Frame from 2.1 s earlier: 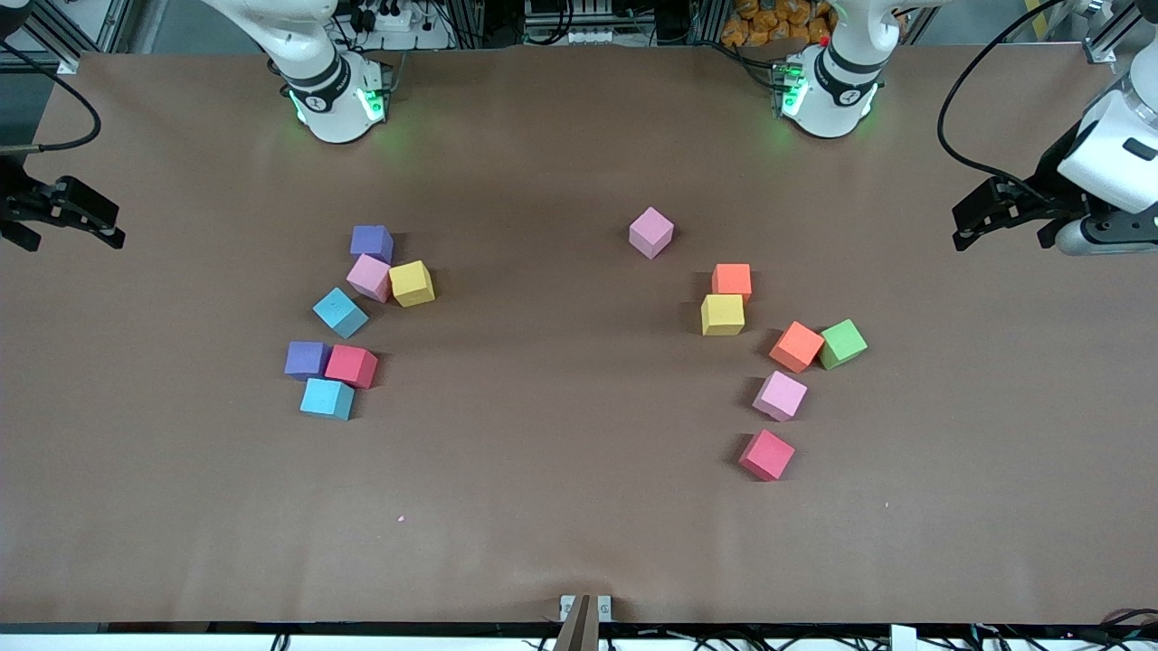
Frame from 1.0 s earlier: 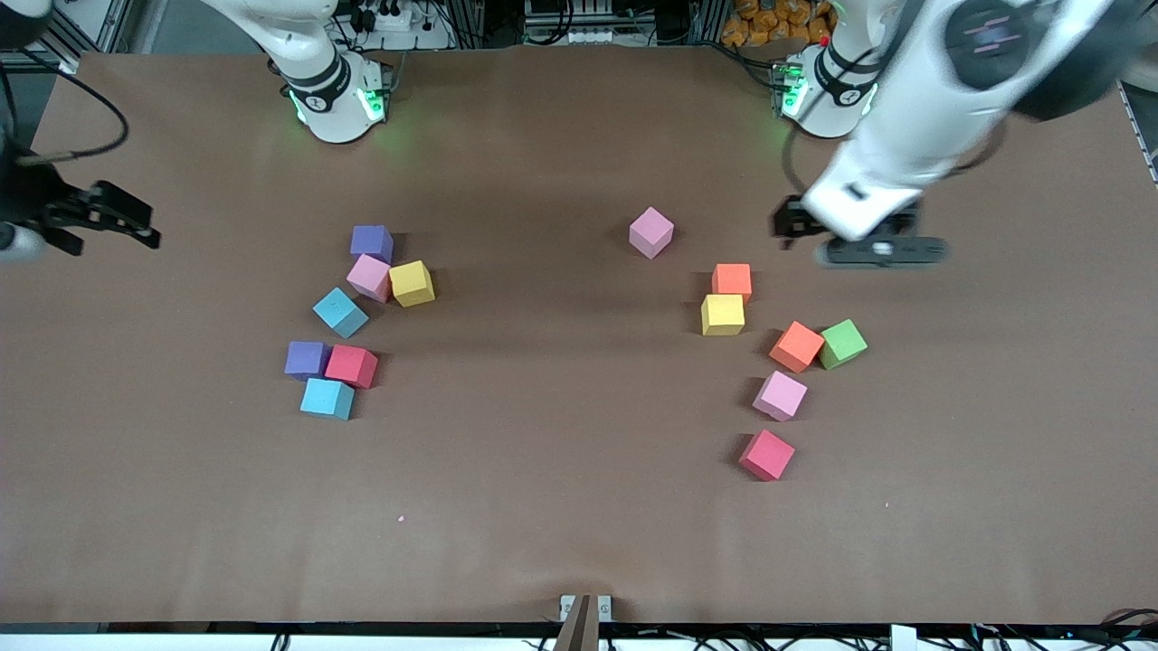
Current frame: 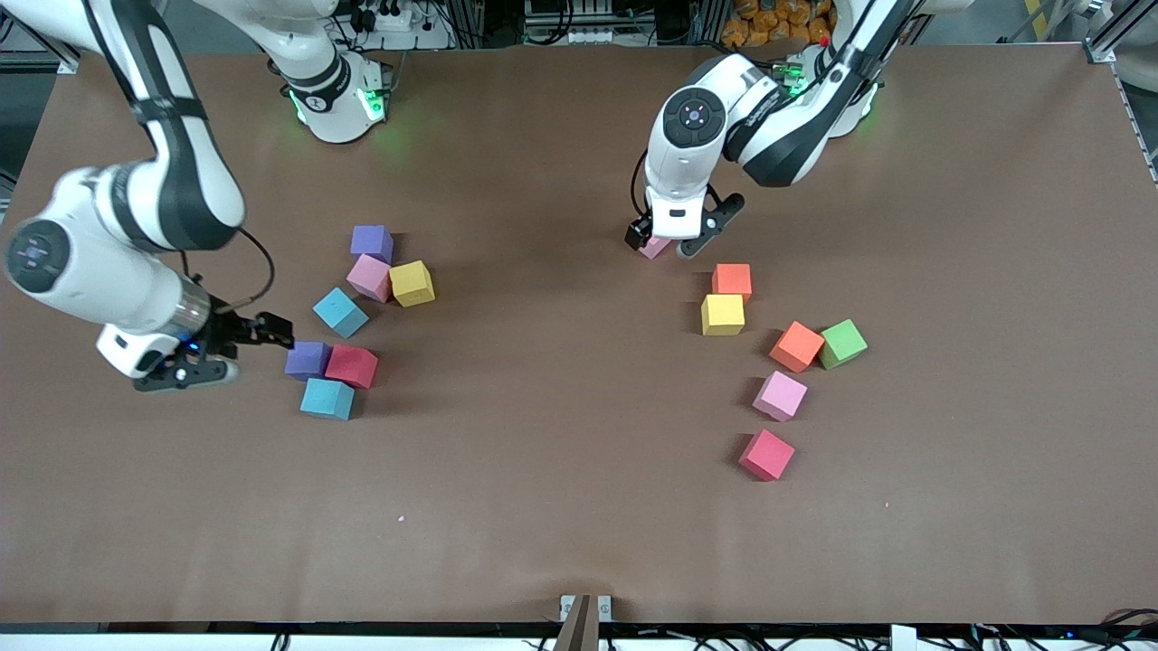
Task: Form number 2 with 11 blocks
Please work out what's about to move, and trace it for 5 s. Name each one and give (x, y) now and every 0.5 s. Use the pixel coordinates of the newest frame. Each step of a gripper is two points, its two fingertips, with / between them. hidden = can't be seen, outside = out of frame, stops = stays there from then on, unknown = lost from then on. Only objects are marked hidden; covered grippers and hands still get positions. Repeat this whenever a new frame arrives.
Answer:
pink block: (651, 231) (651, 231) (651, 231) (651, 231) (651, 231) hidden (576, 216) (579, 208) (583, 204) stops
purple block: (308, 360) (308, 360) (308, 360) (308, 360) (308, 360) (307, 360) (304, 362) (300, 358) (281, 334) (304, 324) hidden
robot's left gripper: (642, 243)/(677, 209) (638, 237)/(671, 207) (633, 239)/(665, 210) (637, 243)/(670, 215) (635, 239)/(656, 224) (597, 228)/(623, 223) (560, 211)/(586, 210) (573, 204)/(599, 204) (575, 202)/(601, 202) (572, 201)/(603, 200) (573, 206)/(616, 192)
robot's right gripper: (236, 353)/(288, 344) (279, 360)/(327, 357) (266, 360)/(313, 359) (276, 358)/(322, 357) (278, 359)/(323, 358) (287, 363)/(327, 362) (291, 368)/(323, 367) (287, 364)/(317, 362) (263, 337)/(296, 332) (289, 332)/(324, 322) (359, 318)/(390, 300)

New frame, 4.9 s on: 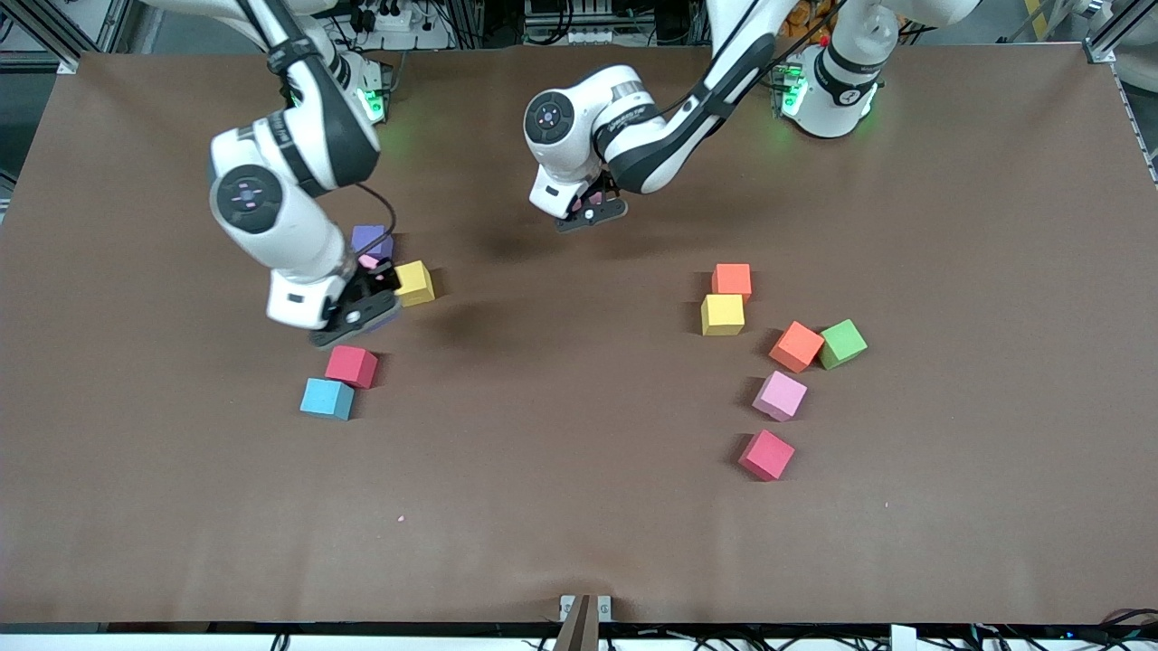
purple block: hidden hidden (480, 244) (514, 230) (540, 217) (545, 210) (549, 203) stops
yellow block: (722, 315) (722, 315) (722, 315) hidden hidden hidden (722, 315) (722, 315) hidden (664, 282) (649, 266)
robot's left gripper: (571, 205)/(614, 192) (622, 256)/(669, 236) (691, 309)/(744, 303) (700, 328)/(749, 334) (698, 322)/(746, 328) (700, 315)/(747, 318) (701, 308)/(746, 311) (707, 310)/(738, 311) (693, 307)/(724, 305) (650, 278)/(678, 270) (636, 263)/(657, 244)
robot's right gripper: (353, 320)/(385, 303) (377, 307)/(397, 279) (473, 260)/(480, 231) (531, 231)/(530, 205) (544, 231)/(543, 206) (551, 219)/(551, 194) (553, 214)/(554, 189) (557, 216)/(558, 191) stops

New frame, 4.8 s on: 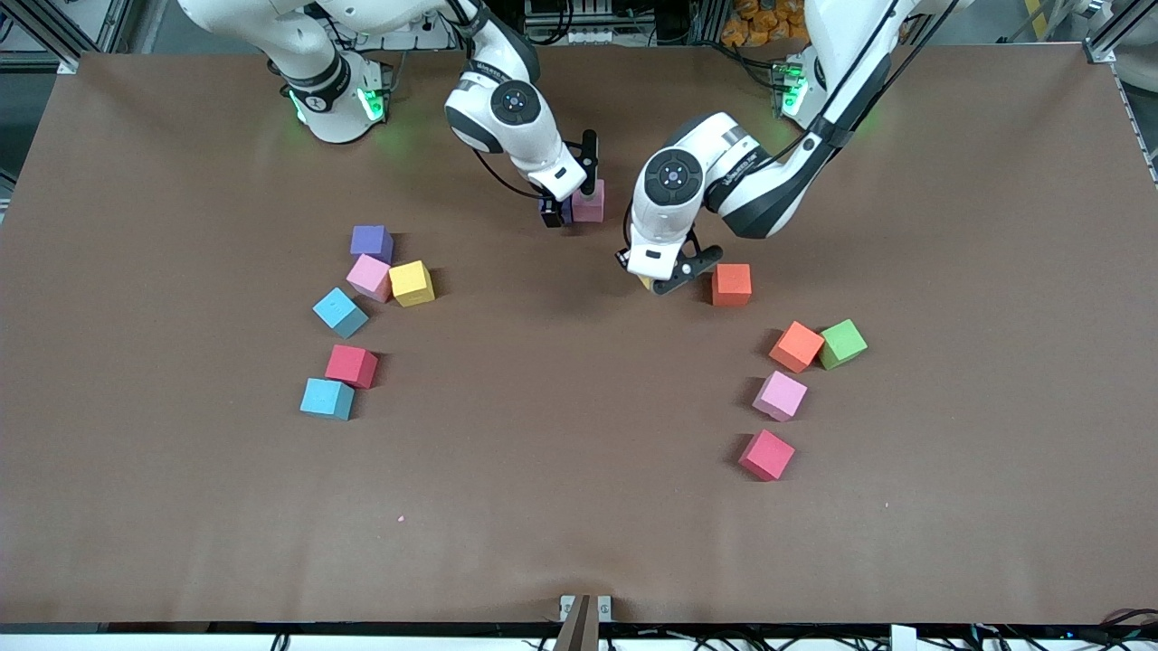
yellow block: (653, 271) (639, 255) (632, 234) (631, 224) (629, 219) (627, 216) (625, 212) (622, 209) stops
robot's left gripper: (638, 264)/(662, 248) (629, 256)/(642, 233) (624, 239)/(629, 213) (625, 234)/(628, 208) (614, 226)/(616, 200) (615, 223)/(617, 198) (616, 222)/(618, 196) (612, 218)/(615, 193) (611, 217)/(614, 190) (605, 214)/(611, 173) (608, 216)/(618, 176)
robot's right gripper: (559, 222)/(561, 185) (556, 217)/(558, 177) (526, 212)/(532, 171) (438, 263)/(455, 218) (326, 312)/(359, 271) (290, 348)/(322, 310) (294, 343)/(323, 305) (319, 341)/(347, 303) (332, 338)/(360, 300) stops

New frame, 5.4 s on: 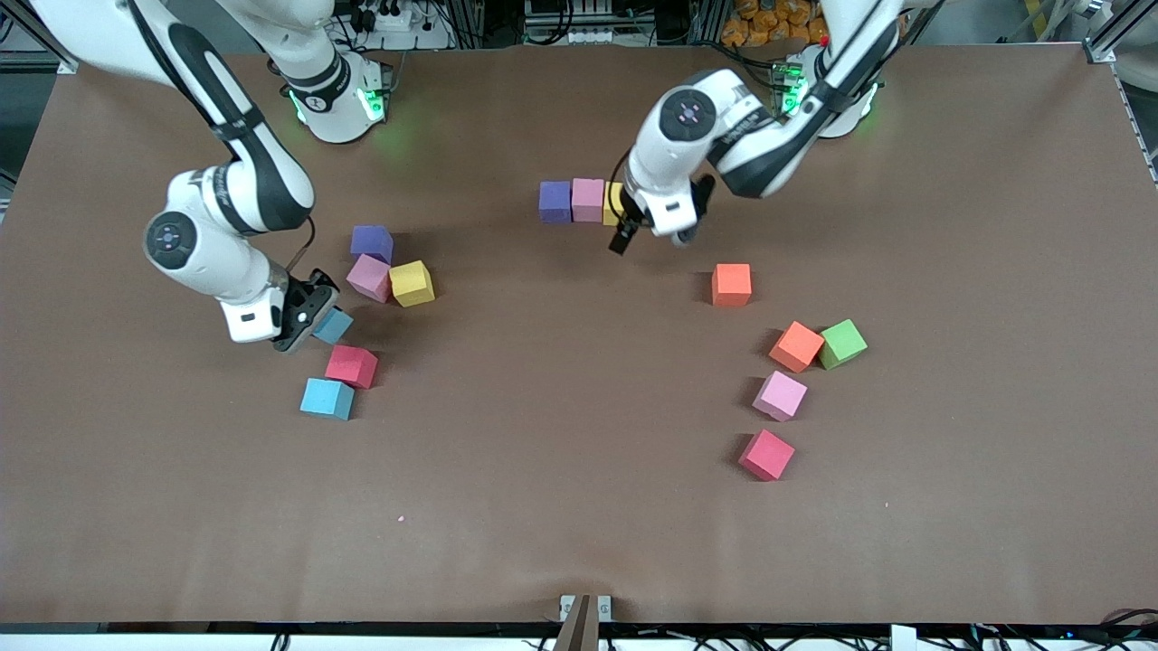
light blue block: (327, 322) (421, 298) (501, 277) (560, 261) (601, 247) (614, 239) stops
robot's left gripper: (617, 246)/(634, 206) (665, 291)/(703, 261) (726, 317)/(778, 310) (756, 331)/(809, 334) (728, 298)/(777, 297) (713, 283)/(760, 281) (713, 279)/(760, 277) (712, 279)/(758, 277) (713, 279)/(755, 278) (718, 282)/(756, 279) (722, 285)/(752, 283)
robot's right gripper: (316, 333)/(335, 310) (381, 323)/(404, 301) (505, 269)/(533, 258) (561, 256)/(590, 253) (590, 250)/(618, 251) (600, 243)/(627, 243) (604, 236)/(631, 237) (603, 238)/(629, 239) (602, 238)/(630, 239) (593, 236)/(637, 237) (596, 235)/(642, 235)

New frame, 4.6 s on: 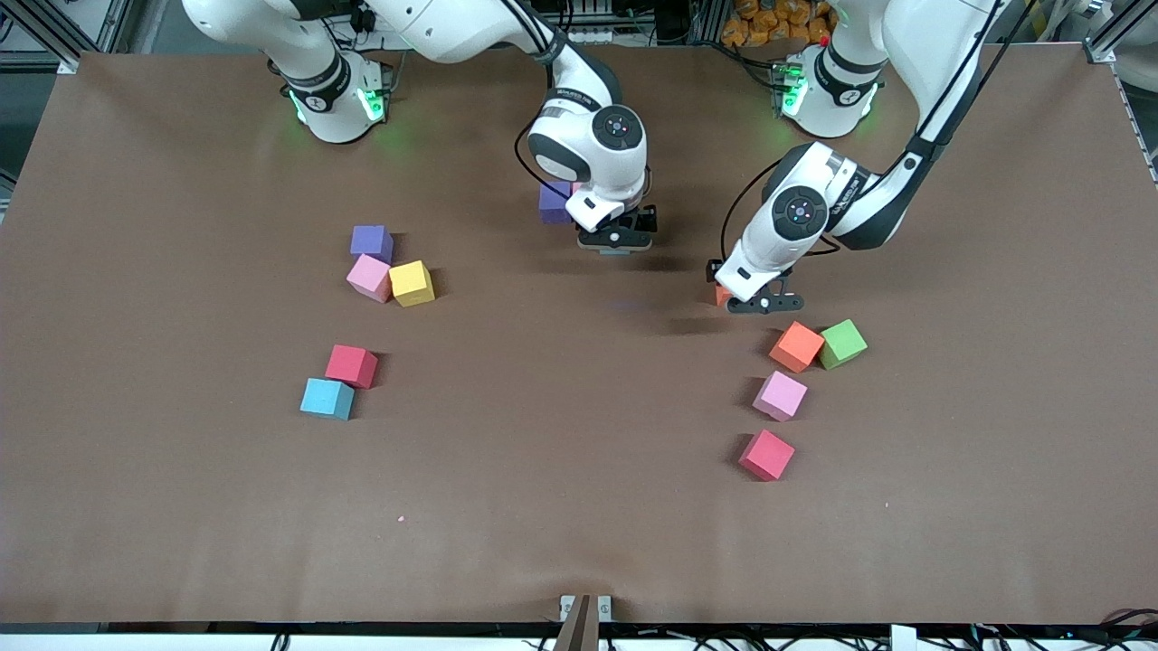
orange block: (735, 288) (736, 291) (715, 291) (676, 287) (639, 284) (631, 280) (629, 275) (625, 270) (621, 263) stops
robot's left gripper: (719, 282)/(756, 280) (722, 287)/(750, 285) (706, 288)/(734, 287) (662, 279)/(692, 279) (617, 279)/(646, 280) (604, 269)/(632, 269) (608, 268)/(636, 267) (606, 265)/(632, 264) (604, 262)/(630, 261) stops
robot's right gripper: (594, 236)/(638, 237) (588, 236)/(636, 233) (489, 274)/(538, 264) (392, 335)/(439, 314) (341, 346)/(385, 319) (365, 310)/(408, 290) (394, 293)/(437, 276) (393, 291)/(436, 274) (392, 292)/(435, 274) (387, 290)/(430, 273) (380, 287)/(424, 270)

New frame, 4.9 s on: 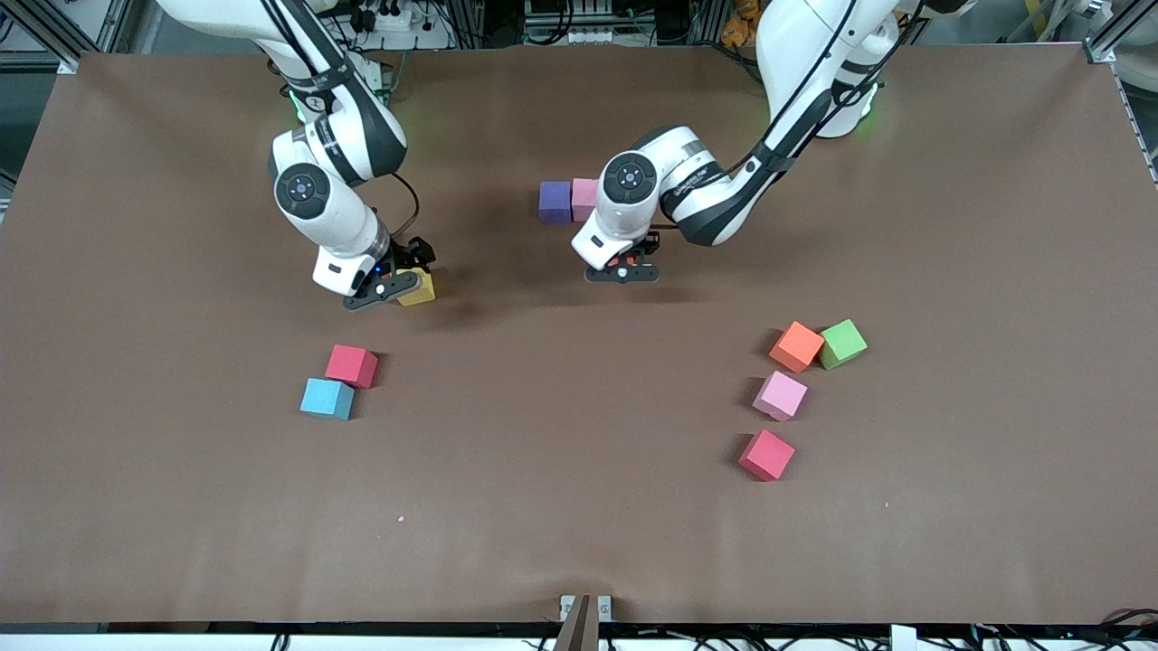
yellow block: (411, 284) (411, 284) (413, 284) (416, 284) (421, 292) (485, 285) (554, 274) (567, 278) (570, 277) (573, 267) (575, 263)
robot's left gripper: (602, 255)/(631, 255) (595, 259)/(641, 258) (623, 287)/(672, 281) (694, 327)/(745, 332) (752, 334)/(800, 356) (759, 326)/(804, 352) (768, 328)/(811, 354) (777, 330)/(819, 357) stops
robot's right gripper: (380, 287)/(424, 270) (385, 290)/(428, 273) (395, 294)/(436, 278) (396, 290)/(433, 276) (401, 296)/(428, 283) (469, 297)/(490, 274) (545, 287)/(554, 262) (574, 292)/(578, 267) (567, 293)/(571, 267) (571, 281)/(574, 256) (574, 277)/(576, 251)

